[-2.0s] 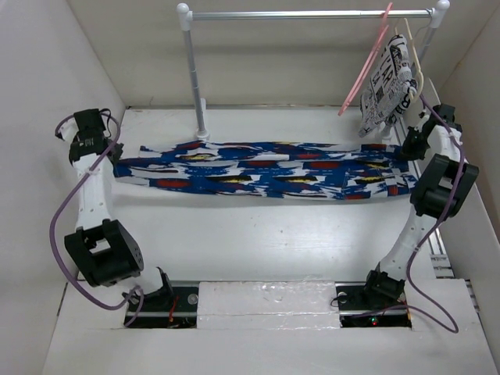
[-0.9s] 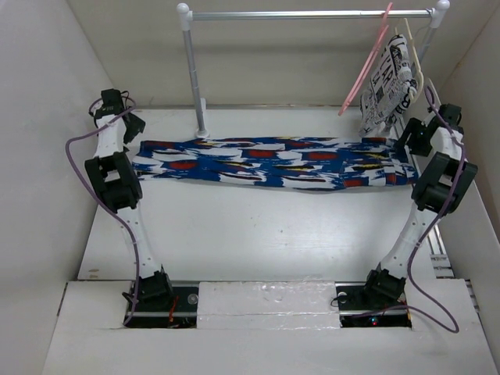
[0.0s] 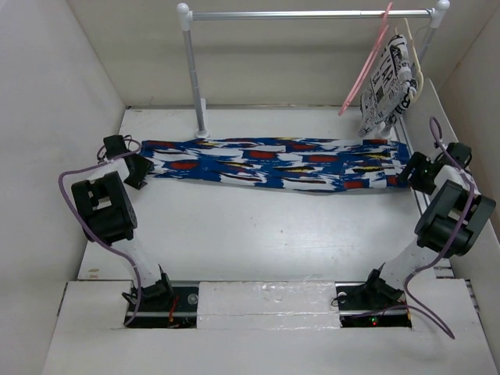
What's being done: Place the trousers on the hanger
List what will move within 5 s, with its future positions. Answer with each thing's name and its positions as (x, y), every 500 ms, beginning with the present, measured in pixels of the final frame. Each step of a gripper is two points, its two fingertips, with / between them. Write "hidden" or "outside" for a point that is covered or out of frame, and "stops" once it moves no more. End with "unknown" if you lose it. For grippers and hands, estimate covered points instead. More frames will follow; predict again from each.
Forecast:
blue patterned trousers: (281, 164) (281, 162) (277, 170) (270, 197) (270, 197) (270, 195) (286, 200) (322, 202) (305, 206) (272, 215) (244, 221)
robot's left gripper: (146, 182)/(153, 170) (148, 176)/(148, 174) (135, 189)/(136, 188) (117, 211)/(121, 205) (162, 184)/(170, 174) (213, 196)/(223, 191) (226, 213)/(235, 210) (294, 234)/(304, 234) (244, 184)/(255, 181) (166, 169)/(179, 158) (140, 150)/(154, 137)
robot's right gripper: (398, 178)/(412, 186) (393, 178)/(403, 185) (395, 190)/(395, 190) (392, 210)/(407, 218) (395, 214)/(411, 227) (394, 210)/(394, 210) (414, 164)/(414, 164) (424, 135)/(424, 135) (353, 133)/(353, 133) (252, 153)/(252, 153) (174, 213)/(185, 198)

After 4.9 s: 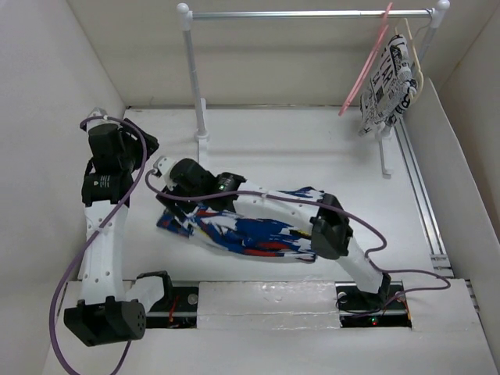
pink hanger: (367, 63) (367, 63) (367, 63) (367, 63) (367, 63) (367, 63) (370, 58) (372, 50) (367, 55) (371, 69) (360, 112)
robot's left gripper: (141, 152)/(155, 139) (182, 183)/(194, 175) (193, 205)/(202, 197) (159, 198)/(168, 187) (239, 199)/(248, 196) (217, 203)/(224, 200) (203, 193)/(210, 189) (178, 194)/(184, 188) (187, 148)/(196, 141) (275, 118)/(293, 116) (318, 132)/(337, 132)
robot's right gripper: (173, 208)/(184, 193) (252, 190)/(252, 190) (304, 231)/(308, 229) (312, 226)/(317, 224) (314, 161)/(314, 161) (356, 83)/(377, 76) (340, 96)/(355, 93) (334, 100)/(337, 100) (338, 106)/(342, 105) (350, 122)/(354, 120) (340, 183)/(343, 181)

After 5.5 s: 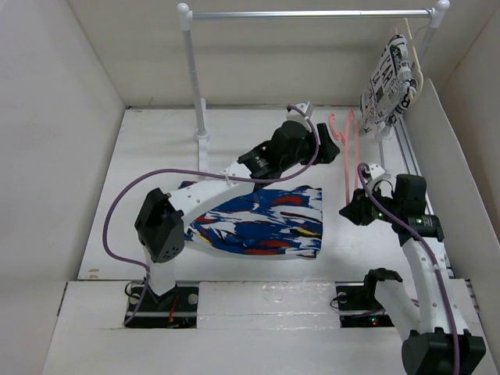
blue patterned trousers: (244, 219) (244, 219) (244, 219) (244, 219) (244, 219) (247, 220) (259, 219) (270, 210) (279, 201) (270, 205) (271, 205)
pink hanger: (349, 156) (345, 166) (334, 186) (328, 206) (321, 216) (317, 216) (310, 213) (304, 203) (299, 198) (289, 201) (291, 201)
robot's left gripper: (319, 150)/(339, 150) (325, 148)/(342, 146) (326, 159)/(328, 159) (311, 185)/(313, 184) (300, 198)/(302, 198) (298, 198)/(300, 198) (284, 203)/(286, 202) (276, 204)/(278, 204) (269, 204)/(271, 204) stops
robot's right gripper: (340, 210)/(343, 207) (338, 220)/(341, 218) (338, 232)/(346, 226) (343, 215)/(344, 215) (322, 218)/(326, 215) (310, 221)/(314, 218) (328, 213)/(328, 213) (339, 197)/(339, 197) (353, 184)/(353, 184) (342, 195)/(355, 190) (326, 233)/(336, 230)

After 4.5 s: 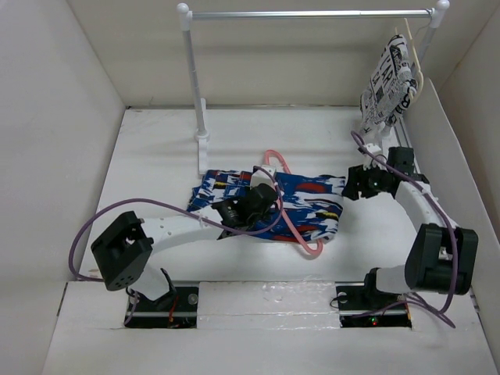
blue patterned trousers: (270, 205) (271, 205) (279, 205) (285, 207) (286, 206) (287, 205) (283, 205) (282, 205) (277, 202) (268, 199) (276, 199)
pink hanger: (289, 202) (291, 201) (286, 199) (282, 199) (282, 193) (281, 193) (285, 195) (287, 204) (278, 203) (270, 199) (271, 199)
robot's left gripper: (265, 204)/(267, 204) (268, 202)/(270, 203) (265, 199)/(267, 199) (257, 199)/(260, 199) (265, 185)/(267, 186) (259, 189)/(261, 190) (273, 191)/(275, 192) (271, 199)/(273, 201) (269, 192)/(271, 193) (267, 189)/(269, 189) (256, 187)/(258, 188)
robot's right gripper: (342, 193)/(355, 189) (327, 234)/(337, 231) (340, 224)/(340, 224) (353, 223)/(353, 223) (353, 226)/(353, 226) (354, 225)/(354, 225) (351, 206)/(351, 206) (350, 204)/(353, 203) (352, 209)/(361, 206) (333, 204)/(347, 198) (336, 210)/(336, 210)

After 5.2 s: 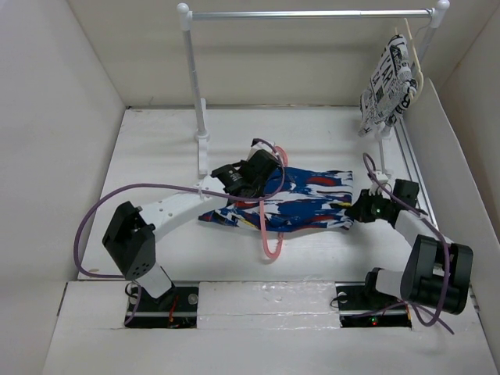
blue patterned trousers: (280, 199) (285, 202) (286, 197) (283, 191) (284, 186) (288, 175) (300, 151) (309, 128) (310, 101) (308, 88) (333, 92)
pink hanger: (272, 199) (276, 199) (284, 183) (284, 172) (288, 169) (291, 160) (297, 135) (304, 104) (307, 72) (308, 61) (333, 60)
robot's left gripper: (253, 186)/(255, 186) (258, 184)/(260, 184) (283, 171)/(286, 172) (288, 145)/(291, 146) (292, 144)/(295, 144) (289, 139)/(292, 139) (286, 108)/(298, 110) (251, 73)/(295, 75) (225, 157)/(261, 161) (225, 183)/(258, 186) (228, 184)/(260, 187)
robot's right gripper: (348, 212)/(348, 212) (353, 218)/(353, 218) (353, 213)/(364, 211) (317, 172)/(329, 160) (272, 186)/(281, 179) (263, 191)/(266, 190) (265, 168)/(267, 168) (277, 132)/(278, 133) (279, 91)/(280, 92) (283, 76)/(284, 77) (305, 73)/(306, 75)

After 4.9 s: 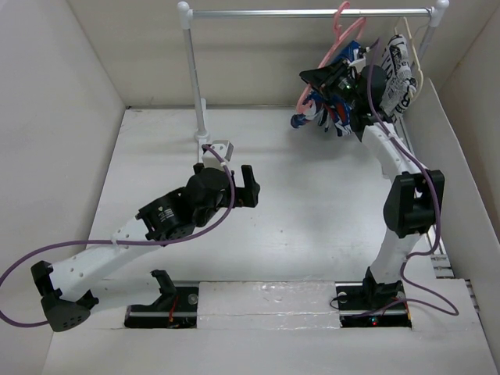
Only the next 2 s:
blue patterned trousers: (333, 92) (332, 93) (320, 104) (323, 101) (327, 97)
robot's left gripper: (227, 183)/(260, 186) (229, 185)/(261, 188) (230, 180)/(263, 183) (203, 172)/(236, 167) unknown
robot's right gripper: (301, 73)/(302, 75) (314, 71)/(317, 77) (344, 56)/(357, 59) (338, 157)/(354, 150) unknown

